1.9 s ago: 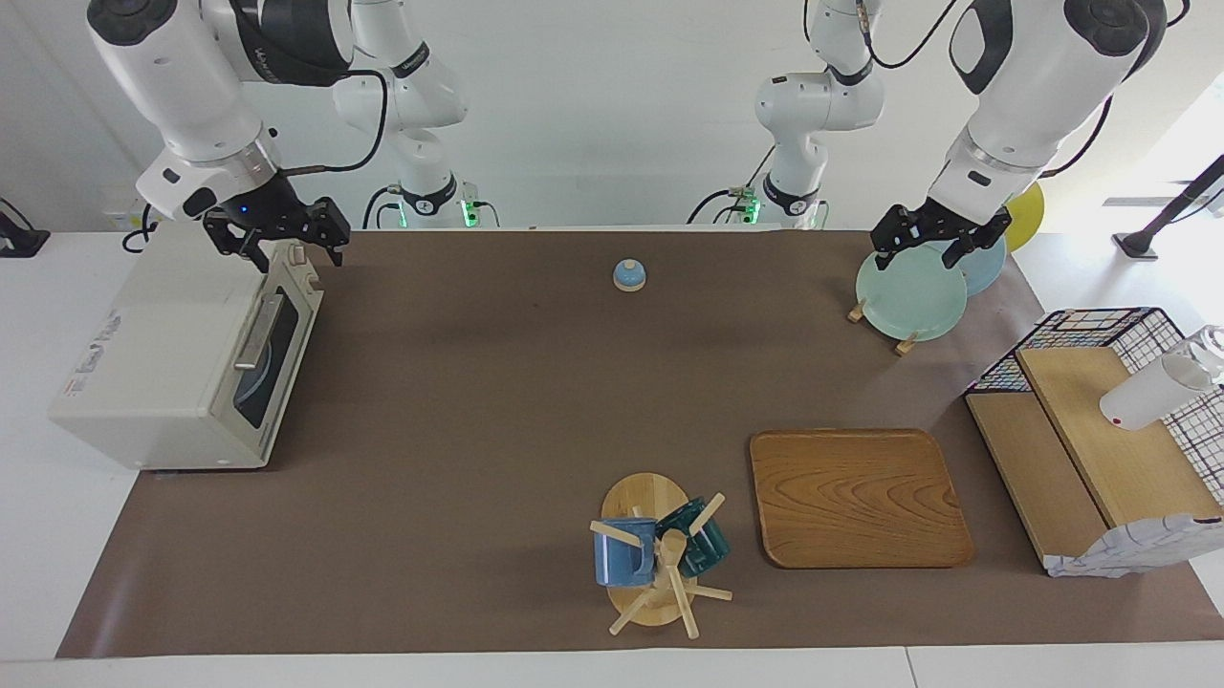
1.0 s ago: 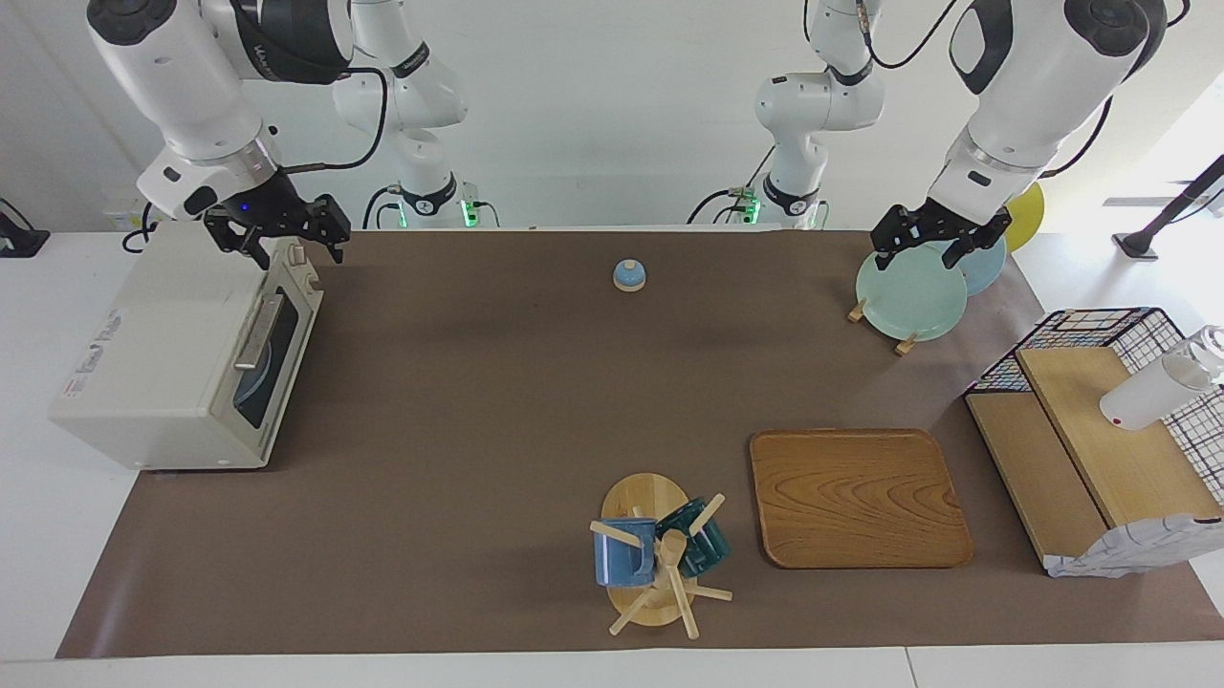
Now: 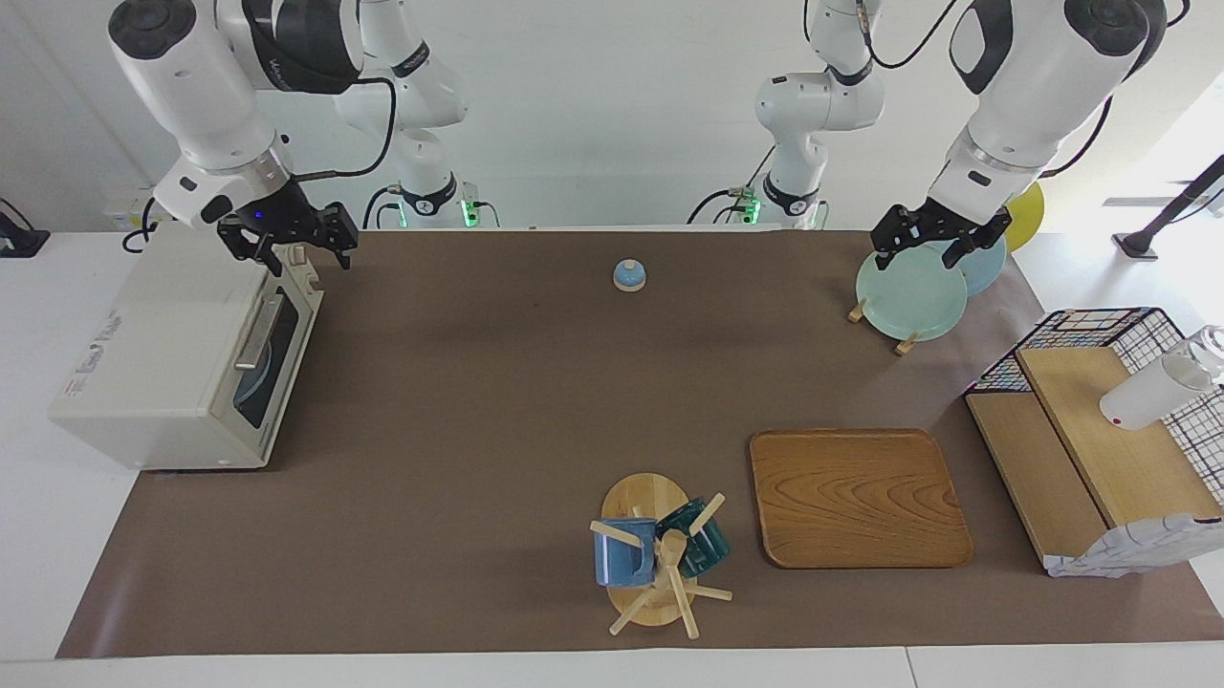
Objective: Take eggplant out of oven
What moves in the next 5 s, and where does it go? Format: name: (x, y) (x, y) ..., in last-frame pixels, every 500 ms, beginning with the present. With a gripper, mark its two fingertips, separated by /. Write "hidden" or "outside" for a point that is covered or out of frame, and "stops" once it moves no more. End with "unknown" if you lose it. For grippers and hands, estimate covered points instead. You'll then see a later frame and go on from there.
oven door with glass window: (272, 363) (272, 363) (272, 363) (272, 363) (276, 364) (299, 371) (322, 380) (332, 385) stops
light blue plate: (245, 369) (245, 369) (245, 369) (245, 369) (245, 369) (245, 369) (255, 369) (269, 370) stops
dark purple eggplant: hidden hidden hidden hidden hidden (218, 378) (230, 380) (247, 380) stops
robot's left gripper: (884, 265)/(946, 262) (884, 265)/(946, 262) (884, 265)/(946, 262) (883, 265)/(946, 262) (884, 265)/(946, 262) (886, 265)/(948, 262) (888, 265)/(950, 262) (888, 266)/(950, 262) (891, 272)/(954, 269) (893, 293)/(954, 289) (883, 316)/(942, 312)
robot's right gripper: (280, 272)/(342, 266) (273, 306)/(283, 305) (264, 318)/(264, 318) (262, 321)/(263, 321) (283, 326)/(284, 326) (358, 366)/(359, 366) (377, 382)/(378, 382) (391, 394)/(392, 394) (402, 379)/(431, 377) (331, 362)/(358, 362) (317, 370)/(343, 369)

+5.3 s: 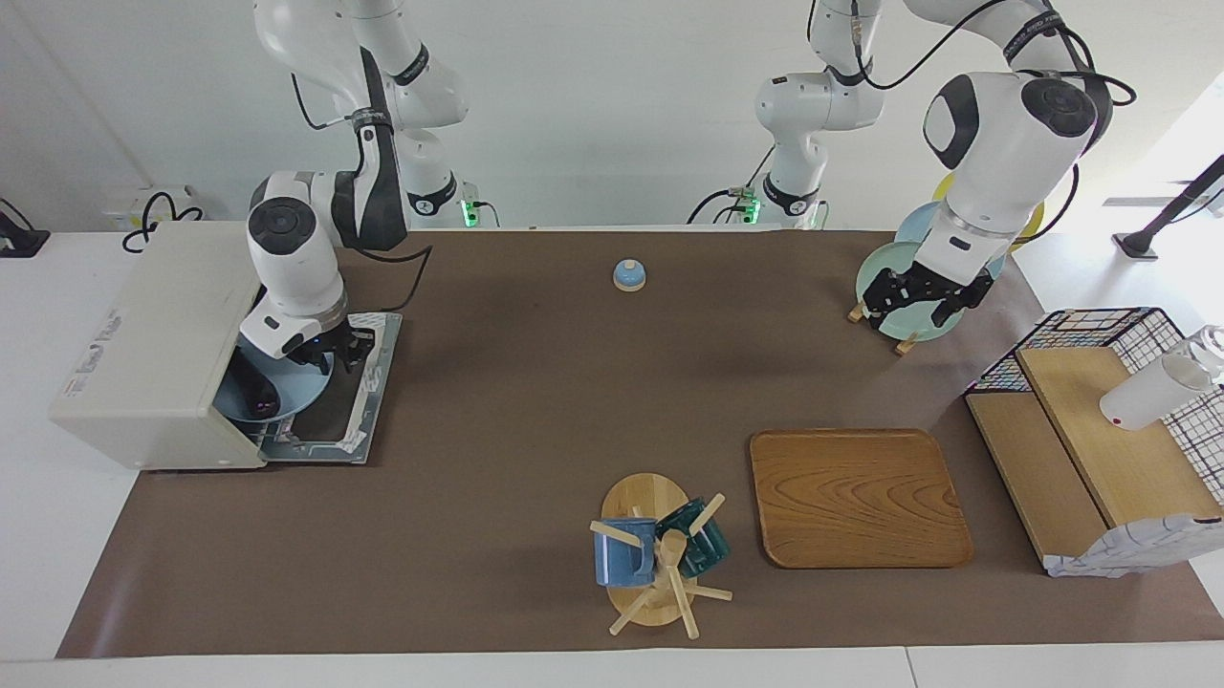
oven door with glass window: (333, 386) (333, 386) (333, 386) (333, 386) (333, 386) (333, 386) (333, 386) (333, 386) (320, 380) (292, 369) (272, 363)
light blue plate: (273, 375) (279, 380) (420, 366) (551, 354) (622, 360) (635, 365) stops
dark purple eggplant: (251, 382) (260, 389) (402, 373) (534, 360) (607, 361) (640, 361) (618, 363) stops
robot's left gripper: (876, 329)/(934, 326) (874, 337)/(931, 334) (875, 337)/(932, 334) (901, 332)/(960, 327) (905, 328)/(963, 323) (902, 327)/(961, 322) (817, 322)/(875, 320) (680, 342)/(735, 347) (607, 358)/(658, 367) (594, 374)/(643, 382) (605, 380)/(636, 386)
robot's right gripper: (325, 369)/(346, 368) (330, 366)/(331, 366) (489, 345)/(490, 345) (633, 354)/(634, 354) (682, 357)/(683, 357) (644, 367)/(673, 367) (507, 378)/(508, 378) (408, 405)/(409, 405) (382, 398)/(382, 398) (286, 346)/(287, 346) (262, 316)/(262, 316)

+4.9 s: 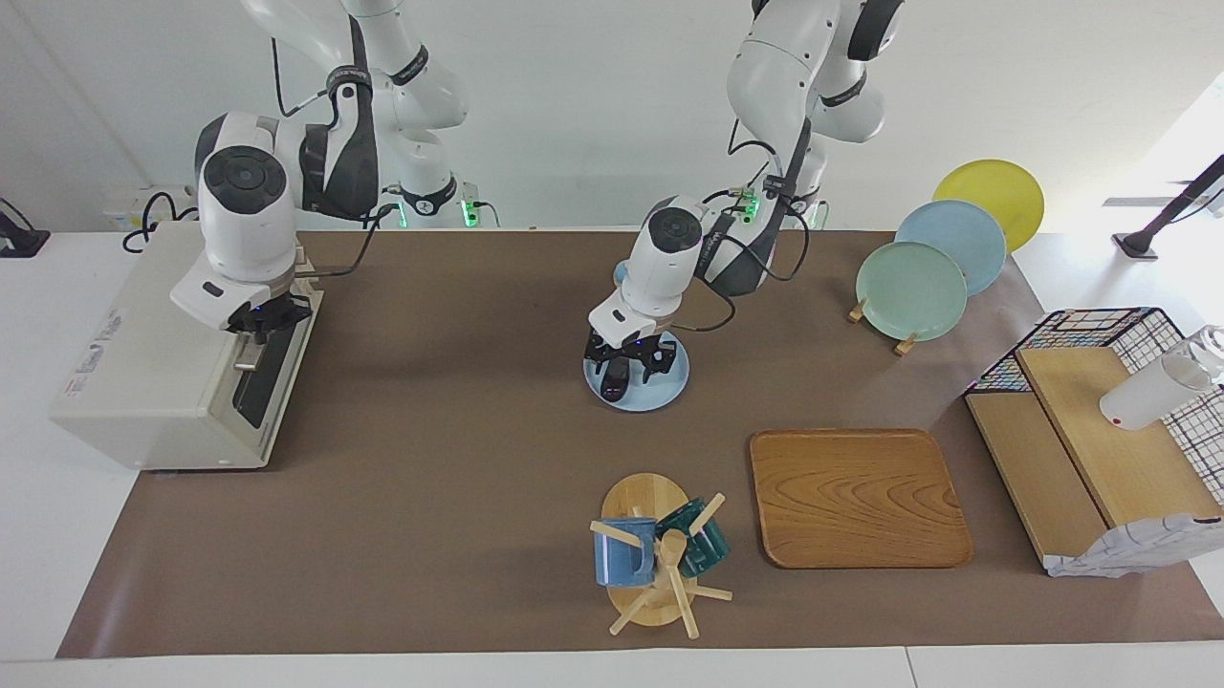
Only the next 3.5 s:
dark purple eggplant: (618, 363) (624, 368) (709, 385) (825, 446) (849, 485) (851, 499) (846, 496) (837, 495)
robot's left gripper: (604, 379)/(638, 385) (617, 385)/(640, 389) (702, 401)/(728, 402) (821, 464)/(847, 462) (848, 506)/(875, 506) (847, 504)/(891, 504) (894, 452)/(955, 451) (916, 293)/(982, 292)
robot's right gripper: (261, 322)/(262, 322) (281, 278)/(298, 276) (254, 274)/(324, 267) (257, 254)/(328, 250) (248, 255)/(318, 253) stops

